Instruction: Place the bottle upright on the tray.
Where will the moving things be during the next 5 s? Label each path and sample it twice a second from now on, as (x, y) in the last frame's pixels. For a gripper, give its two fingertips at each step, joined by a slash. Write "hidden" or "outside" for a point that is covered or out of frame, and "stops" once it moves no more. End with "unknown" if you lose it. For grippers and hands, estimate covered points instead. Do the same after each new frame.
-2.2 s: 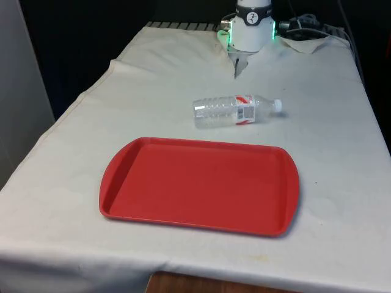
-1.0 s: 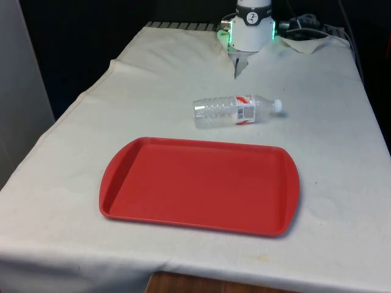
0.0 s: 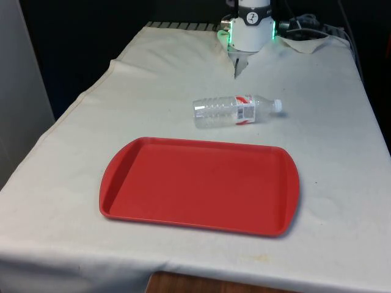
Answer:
black two-finger gripper: (235, 15)/(276, 5) (235, 26)/(273, 14) (236, 35)/(270, 23) (237, 45)/(266, 32) (239, 51)/(264, 37) (241, 56)/(261, 41) (243, 60)/(259, 45) (245, 62)/(256, 46) (248, 64)/(254, 48) (250, 66)/(251, 50) (252, 71)/(248, 55)

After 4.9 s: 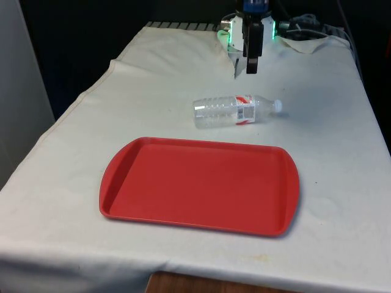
black two-finger gripper: (252, 71)/(248, 55) (252, 72)/(245, 55) (252, 71)/(243, 55) (250, 69)/(239, 54) (248, 67)/(236, 52) (249, 67)/(237, 53) (252, 69)/(239, 55) (256, 78)/(242, 63) (254, 93)/(241, 77) (248, 98)/(237, 81) (241, 97)/(231, 80)

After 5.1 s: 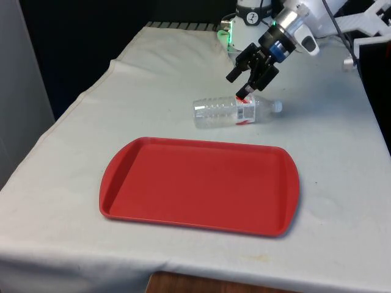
black two-finger gripper: (240, 96)/(230, 79) (241, 98)/(231, 81) (241, 99)/(231, 83) (240, 103)/(231, 87) (239, 108)/(231, 91) (243, 104)/(235, 89) (251, 106)/(241, 90) (253, 110)/(243, 93) (253, 114)/(244, 97) (251, 115)/(244, 99) (249, 111)/(245, 101)

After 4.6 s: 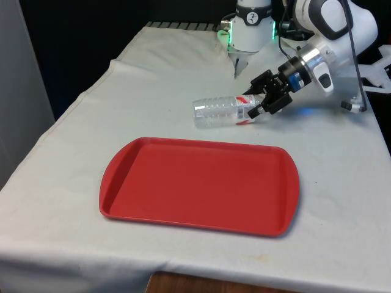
clear plastic bottle: (235, 111) (235, 109) (235, 103) (236, 95) (238, 85) (240, 77) (242, 73) (245, 70) (248, 67) (250, 65) (254, 65)
black two-finger gripper: (251, 115)/(244, 99) (248, 110)/(245, 102) (247, 103)/(245, 98) (249, 95)/(246, 90) (251, 86)/(248, 81) (253, 78)/(250, 72) (254, 73)/(252, 67) (257, 69)/(254, 64) (260, 66)/(257, 61) (263, 63)/(260, 58) (267, 62)/(263, 56)

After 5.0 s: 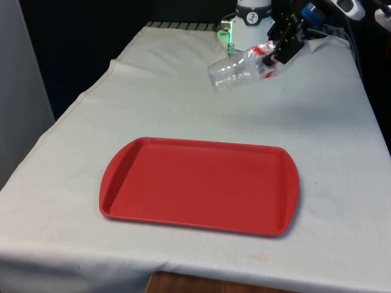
clear plastic bottle: (254, 65) (259, 63) (263, 62) (268, 62) (274, 63) (281, 67) (287, 70) (288, 74) (280, 76) (267, 81) (253, 86)
black two-finger gripper: (267, 62)/(263, 56) (271, 59)/(268, 54) (276, 57)/(272, 51) (280, 56)/(276, 51) (285, 56)/(280, 50) (290, 59)/(286, 54) (296, 63)/(291, 57) (295, 66)/(292, 60) (287, 68)/(284, 62) (272, 73)/(270, 66) (257, 78)/(256, 71)

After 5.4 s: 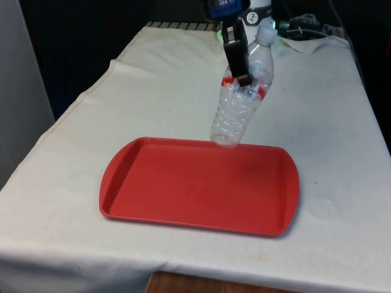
clear plastic bottle: (242, 90) (226, 96) (216, 96) (206, 101) (200, 109) (198, 114) (199, 115) (200, 117) (200, 118) (200, 122) (202, 129)
black two-finger gripper: (246, 82)/(244, 75) (228, 87)/(227, 80) (215, 87)/(215, 80) (204, 93)/(205, 86) (197, 101)/(198, 94) (194, 106)/(195, 99) (195, 108)/(196, 100) (195, 110)/(197, 103) (195, 111)/(197, 104) (197, 115)/(198, 108) (198, 122)/(199, 115)

